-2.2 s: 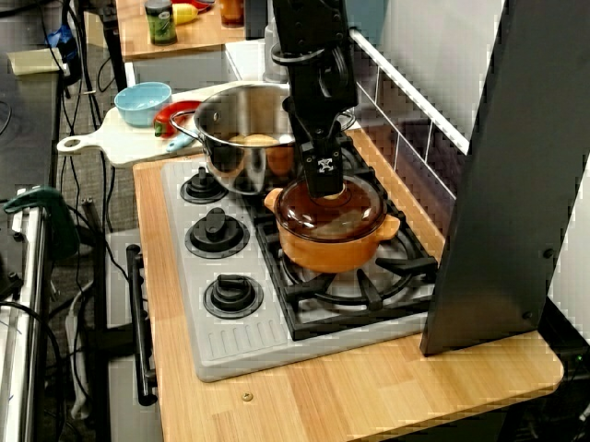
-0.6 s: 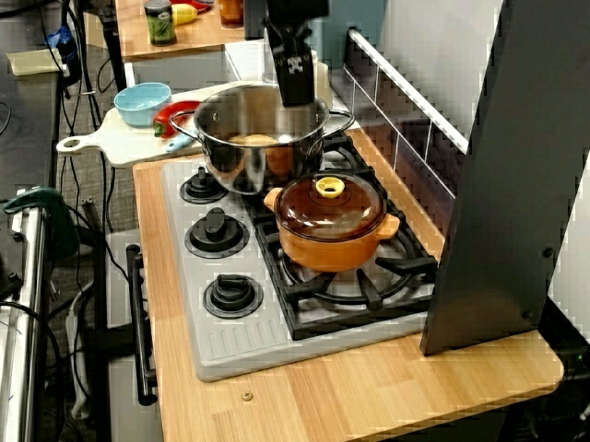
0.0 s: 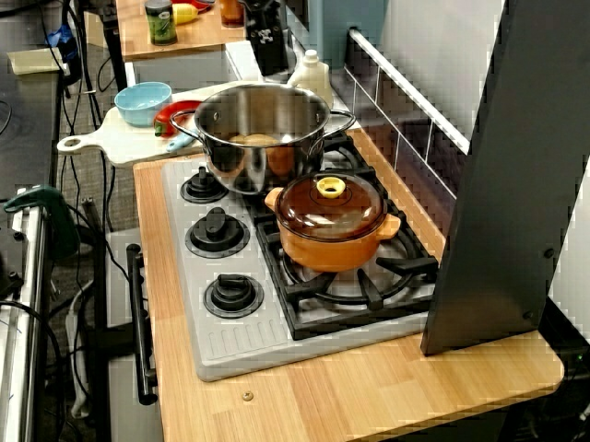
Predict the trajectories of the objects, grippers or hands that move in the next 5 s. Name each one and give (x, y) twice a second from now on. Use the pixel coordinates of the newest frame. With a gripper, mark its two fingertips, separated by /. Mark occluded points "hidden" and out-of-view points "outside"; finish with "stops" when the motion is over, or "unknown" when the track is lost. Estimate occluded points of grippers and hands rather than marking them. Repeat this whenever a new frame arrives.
black robot gripper: (273, 75)/(275, 60) (265, 104)/(267, 89) (278, 127)/(281, 110) (292, 141)/(295, 123) (289, 141)/(293, 124) (276, 134)/(282, 116) (259, 121)/(265, 104) (253, 119)/(258, 102) (262, 131)/(264, 114) (270, 135)/(269, 117) (276, 135)/(273, 117)

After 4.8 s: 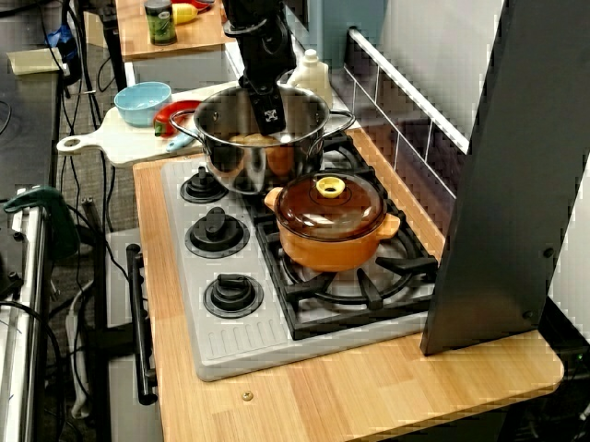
steel pot: (262, 138) (262, 137) (262, 132) (263, 122) stops
golden toy food piece: (255, 146) (255, 145) (262, 139) (264, 129) stops
black robot gripper: (273, 134)/(271, 116) (278, 133)/(274, 116) (276, 117)/(273, 101) (262, 103)/(261, 88) (263, 104)/(262, 89) (271, 111)/(269, 95) (270, 113)/(268, 98) (265, 113)/(266, 97) (257, 115)/(268, 99) (256, 110)/(280, 96) (251, 105)/(284, 94)

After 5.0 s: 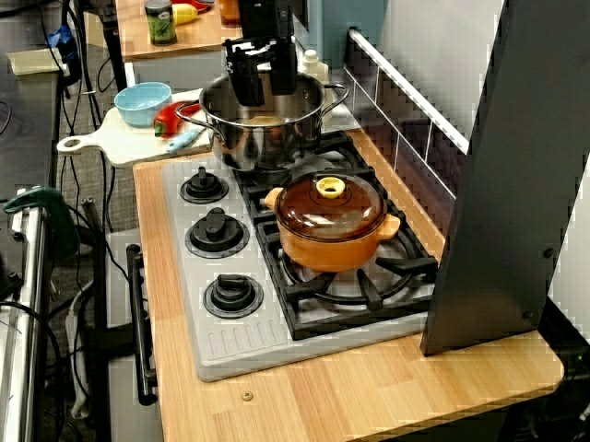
golden toy food piece: (263, 127) (266, 126) (265, 127) (270, 127) (275, 128) hidden hidden hidden hidden hidden hidden
black robot gripper: (251, 105)/(284, 94) (248, 118)/(283, 105) (242, 127)/(277, 113) (249, 130)/(276, 119) (256, 133)/(274, 126) (261, 130)/(275, 124) (264, 122)/(276, 118) (265, 116)/(278, 112) (259, 122)/(282, 112) (254, 128)/(285, 113) (253, 131)/(286, 117)

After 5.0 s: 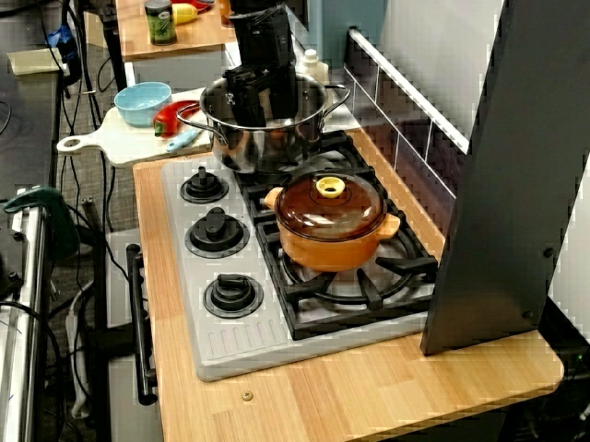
steel pot: (265, 122) (265, 122) (265, 122) (266, 122) (275, 126) (281, 128) stops
black robot gripper: (253, 131)/(286, 117) (257, 133)/(289, 119) (258, 139)/(291, 124) (261, 143)/(291, 129) (268, 142)/(287, 132) (268, 138)/(281, 132) (267, 134)/(279, 128) (266, 131)/(280, 124) (266, 135)/(289, 121) (267, 142)/(294, 125) (271, 151)/(295, 135)

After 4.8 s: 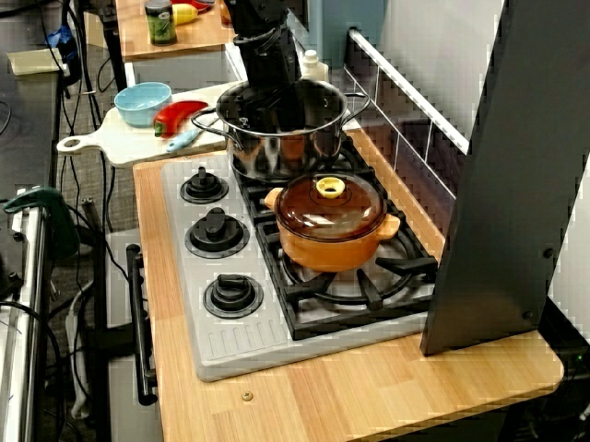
golden toy food piece: hidden hidden (302, 142) (306, 135) (314, 115) (320, 92) (321, 68) (327, 30) (337, 13) (345, 3) hidden
black robot gripper: (268, 148)/(295, 132) (274, 152)/(295, 140) (277, 150)/(291, 142) (277, 141)/(288, 136) (275, 122)/(288, 118) (279, 101)/(291, 96) (279, 80)/(292, 75) (282, 46)/(296, 41) (289, 28)/(303, 23) (295, 13)/(310, 8) outside

